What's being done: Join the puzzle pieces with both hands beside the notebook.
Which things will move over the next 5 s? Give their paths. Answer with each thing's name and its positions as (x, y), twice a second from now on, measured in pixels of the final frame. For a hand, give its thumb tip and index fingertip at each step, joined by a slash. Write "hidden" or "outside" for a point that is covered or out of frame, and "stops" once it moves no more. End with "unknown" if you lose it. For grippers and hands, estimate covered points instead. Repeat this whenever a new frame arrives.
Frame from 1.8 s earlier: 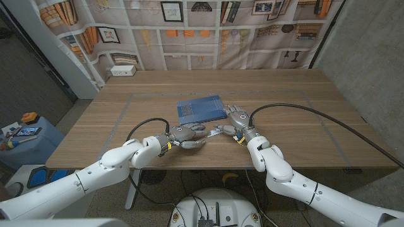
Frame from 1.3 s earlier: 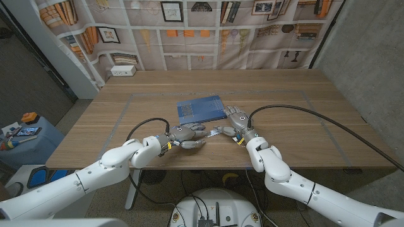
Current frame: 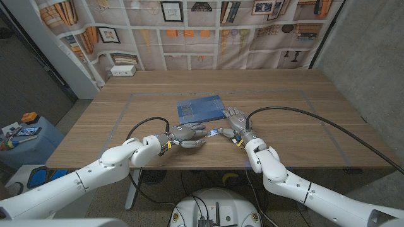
left robot hand: (205, 141)/(210, 133) (205, 141)/(210, 133) (205, 141)/(210, 133) (205, 141)/(209, 133) (205, 140)/(209, 132) (205, 140)/(209, 132) (205, 140)/(209, 132) (204, 140)/(208, 132) (203, 139)/(207, 131) (202, 137)/(207, 129) (201, 134)/(207, 127)

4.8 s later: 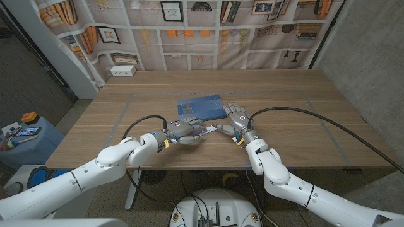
left robot hand: (201, 136)/(206, 129) (201, 132)/(207, 124) (201, 125)/(205, 118) (199, 118)/(201, 110) (194, 111)/(196, 103) (190, 104)/(191, 97) (184, 100)/(187, 94) (178, 97)/(183, 91) (173, 94)/(179, 88) (169, 94)/(174, 87) (165, 94)/(169, 87)
right robot hand: (213, 125)/(223, 107) (213, 123)/(224, 105) (214, 119)/(225, 102) (216, 115)/(226, 98) (218, 110)/(227, 95) (220, 105)/(229, 91) (225, 99)/(234, 88) (230, 94)/(239, 85) (235, 90)/(243, 82) (244, 90)/(247, 81) (252, 91)/(251, 79)

